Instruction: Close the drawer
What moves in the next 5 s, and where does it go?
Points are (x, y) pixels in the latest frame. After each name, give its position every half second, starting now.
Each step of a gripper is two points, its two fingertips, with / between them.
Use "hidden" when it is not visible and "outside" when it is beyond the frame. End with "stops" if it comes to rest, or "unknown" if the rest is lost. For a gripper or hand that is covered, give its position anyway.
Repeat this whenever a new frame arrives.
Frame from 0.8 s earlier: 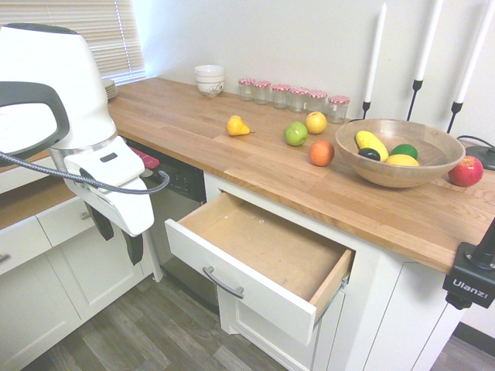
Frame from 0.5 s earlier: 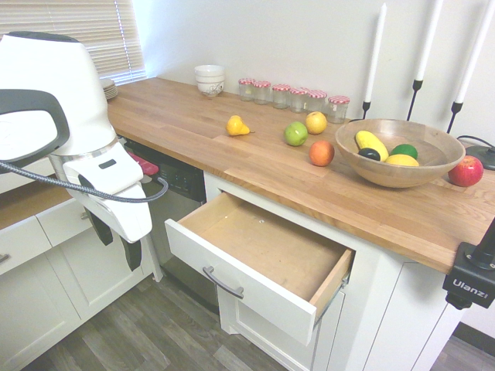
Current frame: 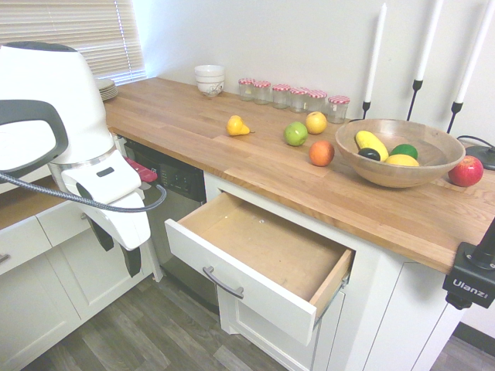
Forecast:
white wooden drawer with metal handle: (258, 258) (258, 258) (258, 258) (258, 258) (258, 258) (258, 258) (258, 258) (258, 258) (258, 258) (265, 251) (272, 243)
gripper: (137, 270)/(114, 248) (159, 299)/(137, 275) (188, 315)/(164, 292) (210, 312)/(187, 293) (217, 324)/(194, 305) (218, 320)/(196, 302) (217, 311)/(206, 302) (212, 308)/(209, 306) (217, 302)/(217, 302) (225, 292)/(225, 292) (234, 276)/(234, 276)

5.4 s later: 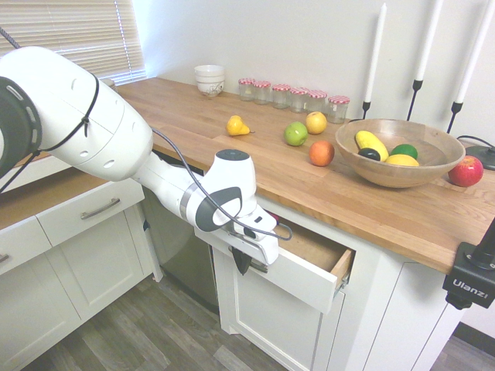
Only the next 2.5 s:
white wooden drawer with metal handle: (278, 237) (284, 230) (289, 225) stops
gripper: (244, 270)/(244, 270) (254, 260)/(254, 260) (257, 254)/(257, 254) (257, 254)/(257, 254) (258, 253)/(254, 251) (243, 268)/(230, 259)

